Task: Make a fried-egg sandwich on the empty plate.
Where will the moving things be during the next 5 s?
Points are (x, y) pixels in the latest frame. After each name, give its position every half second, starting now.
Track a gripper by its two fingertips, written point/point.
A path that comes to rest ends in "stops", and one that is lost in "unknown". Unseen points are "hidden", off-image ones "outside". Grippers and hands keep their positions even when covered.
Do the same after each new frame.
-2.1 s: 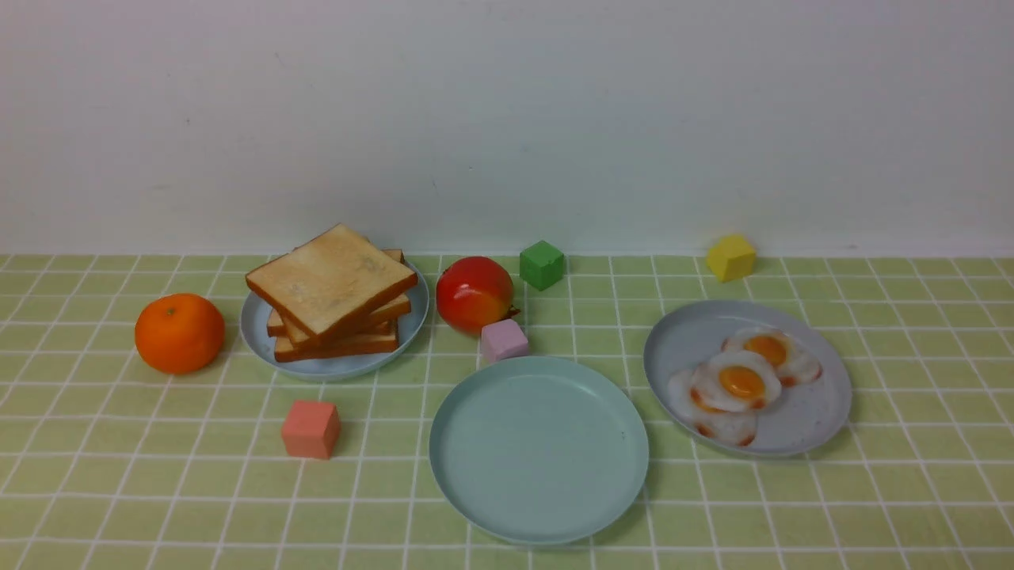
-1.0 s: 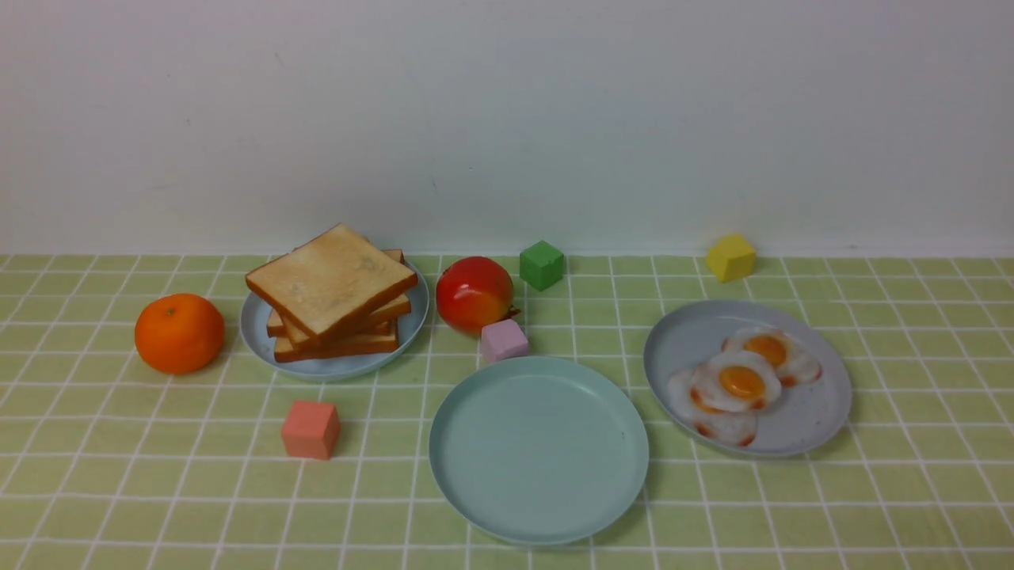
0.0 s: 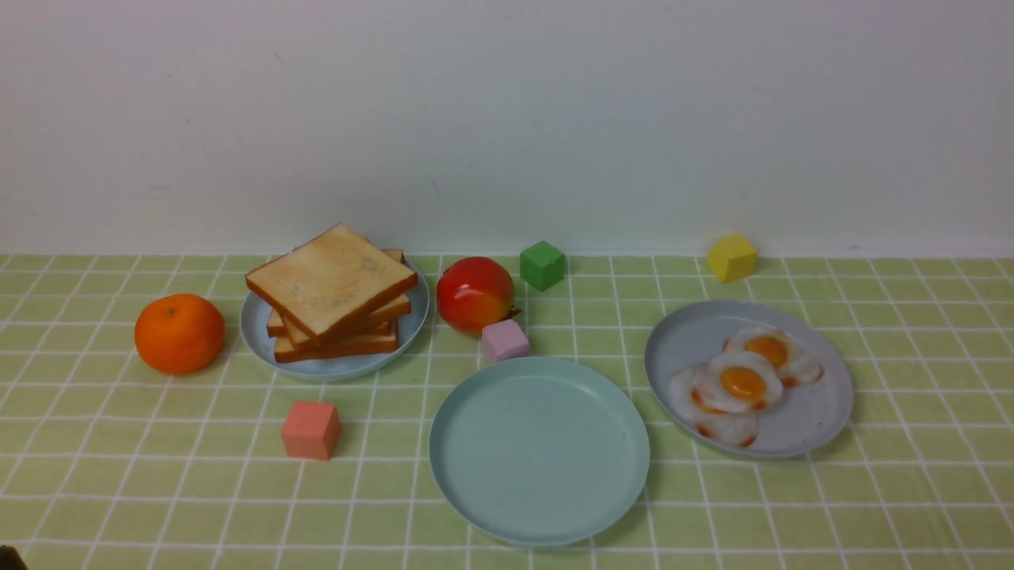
slice of toast: (331, 280) (331, 280) (331, 280) (331, 280) (331, 280) (334, 280) (339, 280) (430, 310) (525, 357) (548, 429) (548, 429)
robot's left gripper: outside outside (24, 311)/(58, 284) (183, 298)/(213, 279) (217, 277)/(265, 246) (227, 281)/(279, 247) (262, 276)/(278, 266) (235, 193)/(241, 191) (489, 307)/(493, 307) (456, 329)/(504, 337) (478, 231)/(522, 238)
robot's right gripper: outside outside outside (898, 360)/(932, 374) (831, 364)/(859, 370) (799, 347)/(823, 353) (798, 347)/(822, 353) (799, 347)/(823, 354) (806, 353)/(831, 357) (808, 314)/(833, 323) (822, 350)/(861, 387)

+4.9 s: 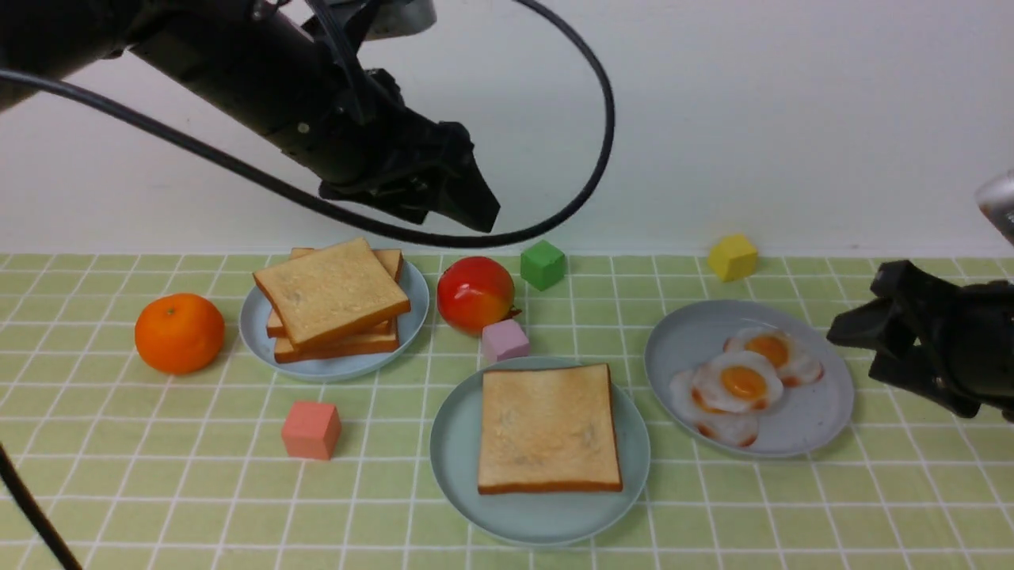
fried egg: (737, 382) (737, 382) (738, 376) (739, 371) (671, 346) (564, 381) (566, 421) stops
robot's left gripper: (431, 213)/(492, 220) (600, 332)/(600, 332) (586, 333)/(586, 333) (566, 346)/(566, 346) (315, 393)/(315, 393) (266, 484)/(266, 484) (271, 459)/(272, 459) (229, 313)/(234, 312) (257, 312)/(299, 284) (282, 319)/(318, 293) (279, 325)/(315, 301)
robot's right gripper: (829, 330)/(867, 362) (777, 345)/(808, 383) (769, 364)/(793, 406) (766, 393)/(770, 399) (741, 284)/(743, 290) (580, 371)/(587, 375) (633, 331)/(683, 352) (754, 265)/(791, 247) (726, 347)/(782, 301) (737, 375)/(791, 326) (738, 376)/(791, 327)

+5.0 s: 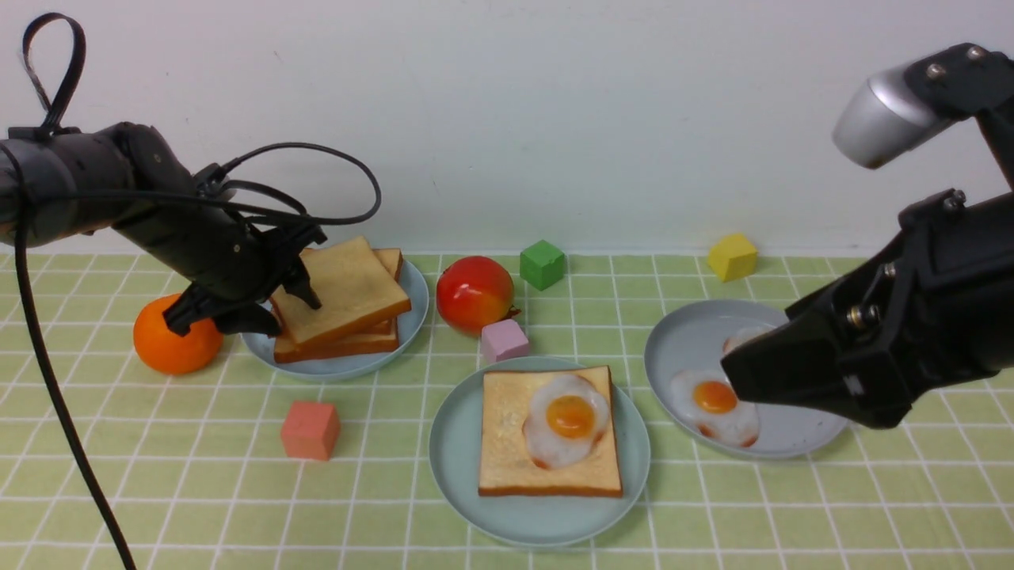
slice of toast: (333, 295) (331, 296) (518, 285) (561, 402) stops
robot's left gripper: (279, 325)/(315, 301) (279, 314)/(288, 308) (451, 289)/(459, 284) (506, 407)/(515, 403) (498, 437)/(532, 422) (487, 486)/(530, 475) (471, 545)/(471, 545) outside outside outside outside
robot's right gripper: (738, 376)/(791, 327) (743, 392)/(794, 341) (765, 389)/(808, 350) (771, 383)/(771, 383) (764, 390)/(771, 387) (855, 497)/(894, 493) (965, 510)/(965, 510) (968, 535)/(969, 535) stops

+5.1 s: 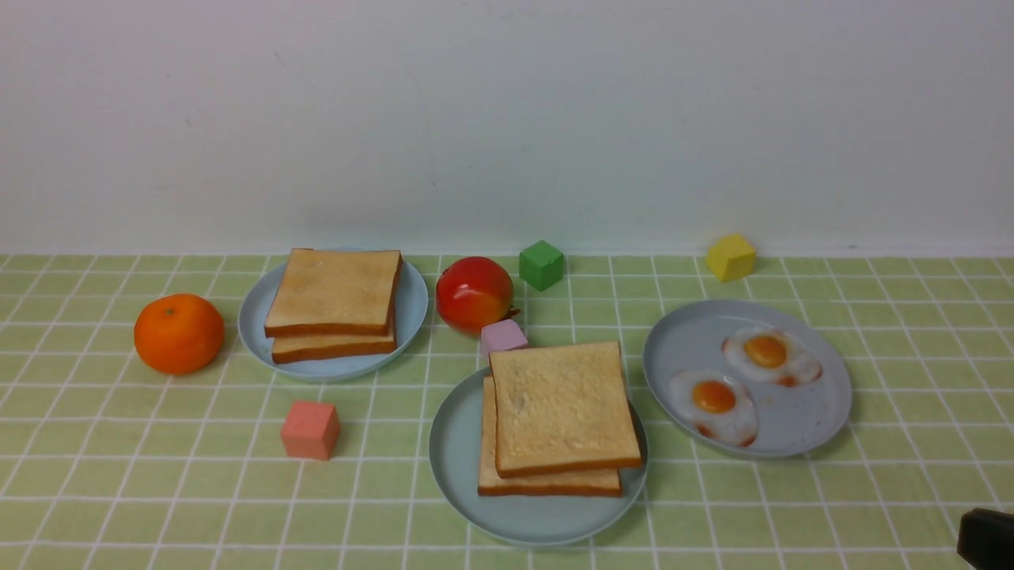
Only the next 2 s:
robot's right gripper: (967, 538)/(970, 536) (967, 539)/(970, 538) outside outside outside

